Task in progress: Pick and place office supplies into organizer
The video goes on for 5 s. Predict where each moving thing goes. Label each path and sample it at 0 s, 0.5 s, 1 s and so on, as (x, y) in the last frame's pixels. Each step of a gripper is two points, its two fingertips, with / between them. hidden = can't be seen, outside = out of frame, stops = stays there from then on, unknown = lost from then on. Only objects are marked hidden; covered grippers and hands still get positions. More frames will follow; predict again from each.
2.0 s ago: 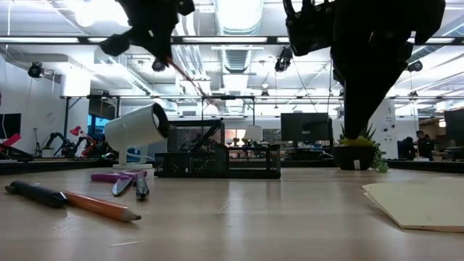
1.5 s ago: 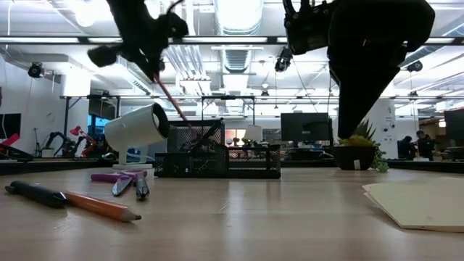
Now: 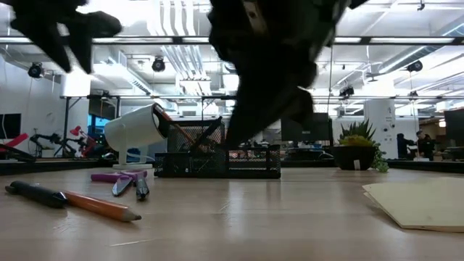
orange pencil: (99, 206) (99, 206) (101, 204) (109, 201) (116, 198) (118, 199) (116, 198) (116, 198) (121, 196) (113, 191) (102, 183)
robot's left gripper: (89, 72)/(74, 71) (19, 103)/outside outside (9, 179)/outside (18, 178)/outside (29, 164)/outside (46, 164)/(19, 170) (56, 169)/(31, 176) (64, 156)/(41, 161) (65, 157)/(42, 162) (57, 165)/(31, 171)
robot's right gripper: (227, 147)/(227, 147) (181, 119)/(184, 121) (106, 138)/(135, 150) (78, 206)/(113, 196) (159, 226)/(178, 214) (168, 214)/(177, 209) (159, 198)/(169, 195) (154, 218)/(164, 214) (173, 209)/(182, 205) (178, 214)/(180, 213) (183, 223)/(184, 222)

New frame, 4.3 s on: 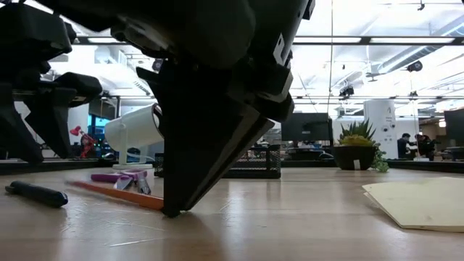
orange pencil: (122, 195) (100, 186) (104, 180) (106, 178) (118, 159) (139, 128) (159, 97) (171, 94) (178, 111) (184, 127) (186, 130)
robot's left gripper: (65, 156)/(42, 161) (59, 164)/(36, 171) (63, 126)/(38, 127) (50, 146)/(22, 147) (50, 150)/(41, 151) (64, 137)/(63, 137) (136, 60)/(136, 60) (139, 66)/(139, 66) (158, 92)/(156, 93) (156, 66)/(145, 73) (78, 52)/(63, 47)
robot's right gripper: (175, 210)/(180, 208) (183, 222)/(184, 221) (183, 224)/(184, 224) (181, 224)/(181, 223) (180, 223)/(181, 223) (199, 197)/(200, 196) (315, 134)/(315, 133) (304, 127)/(304, 127) (289, 127)/(289, 127) (267, 139)/(267, 139) (190, 170)/(190, 170)

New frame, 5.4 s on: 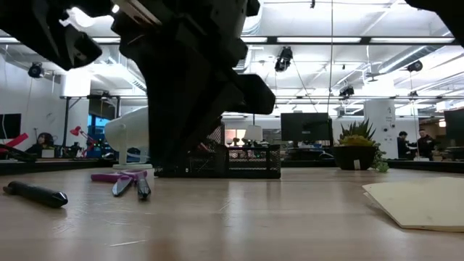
black pen: (143, 187) (160, 185) (176, 183) (185, 183) (185, 183) (185, 183) (184, 176) (179, 171) (173, 170) (175, 171) (178, 172)
robot's left gripper: (70, 63)/(60, 56) (64, 88)/(53, 82) (69, 84)/(59, 79) (102, 89)/(91, 86) (103, 145)/(91, 146) (106, 139)/(95, 140) (107, 139)/(96, 140) (124, 128)/(115, 131) (146, 115)/(134, 118) (154, 142)/(138, 147) (159, 157)/(149, 161)
robot's right gripper: (159, 163)/(163, 164) (129, 187)/(156, 191) (203, 194)/(214, 191) (220, 137)/(226, 137) (207, 162)/(208, 162) (208, 161)/(208, 161) (213, 177)/(213, 177) (215, 188)/(216, 188) stops

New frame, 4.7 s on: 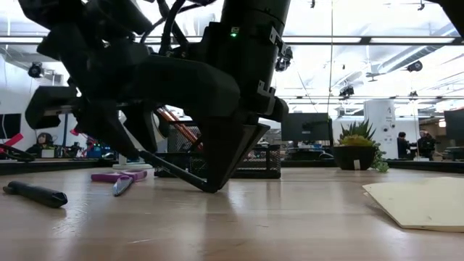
black pen: (175, 171) (179, 172) (182, 153) (180, 81) (182, 112) (184, 120) (186, 126) (186, 126) (188, 129) (190, 133) (190, 133)
robot's left gripper: (157, 151)/(142, 157) (152, 159)/(150, 160) (154, 137)/(153, 138) (162, 67)/(161, 68) (171, 89)/(170, 90) (176, 93)/(175, 93) (181, 106)/(174, 109) (160, 86)/(147, 93) (89, 65)/(68, 59) (42, 126)/(4, 124) (38, 158)/outside
robot's right gripper: (214, 189)/(214, 189) (215, 188)/(215, 188) (224, 150)/(224, 149) (254, 90)/(254, 90) (251, 83)/(251, 83) (256, 82)/(256, 82) (257, 84)/(257, 84) (251, 85)/(252, 85) (132, 113)/(132, 113) (57, 105)/(82, 115) (20, 173)/(61, 176)

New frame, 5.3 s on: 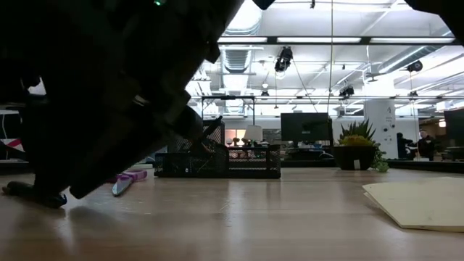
black pen: (36, 194) (37, 185) (38, 188) (41, 188) (42, 189) (45, 189) (52, 186) (59, 181) stops
robot's left gripper: (36, 175)/outside (36, 182)/outside (36, 181)/outside (31, 179)/outside (32, 189)/(12, 194) (33, 199)/(2, 208) (23, 205)/(20, 206) (85, 107)/(85, 108) (67, 121)/(67, 121) (58, 141)/(56, 141) (59, 174)/(47, 178)
robot's right gripper: (43, 189)/(72, 188) (59, 199)/(73, 198) (80, 204)/(81, 204) (81, 209)/(82, 209) (83, 212)/(83, 212) (83, 212)/(84, 212) (78, 203)/(79, 203) (192, 155)/(193, 155) (130, 147)/(130, 147) (91, 139)/(94, 140) (91, 160)/(105, 163)

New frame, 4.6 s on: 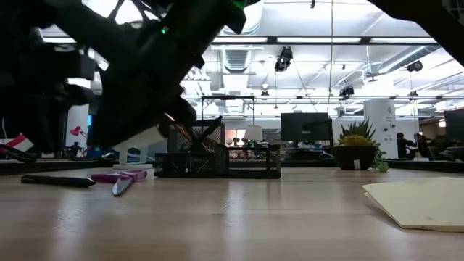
black pen: (58, 181) (56, 181) (56, 181) (55, 181) (55, 181) (64, 178) (72, 176) (80, 173) (87, 169) stops
robot's left gripper: (60, 152)/(55, 153) (63, 174)/(51, 178) (76, 183)/(73, 184) (89, 184)/(89, 184) (58, 153)/(56, 153) (47, 168)/(22, 170) (47, 187)/(44, 188) (59, 180)/(57, 181) (68, 178)/(66, 178) (73, 176)/(70, 176) (84, 163)/(75, 164)
robot's right gripper: (94, 142)/(101, 144) (92, 160)/(105, 163) (99, 168)/(110, 169) (102, 139)/(109, 140) (103, 122)/(112, 124) (99, 122)/(111, 124) (108, 123)/(118, 124) (119, 128)/(127, 128) (131, 165)/(140, 163) (124, 166)/(134, 163) (130, 167)/(132, 166)

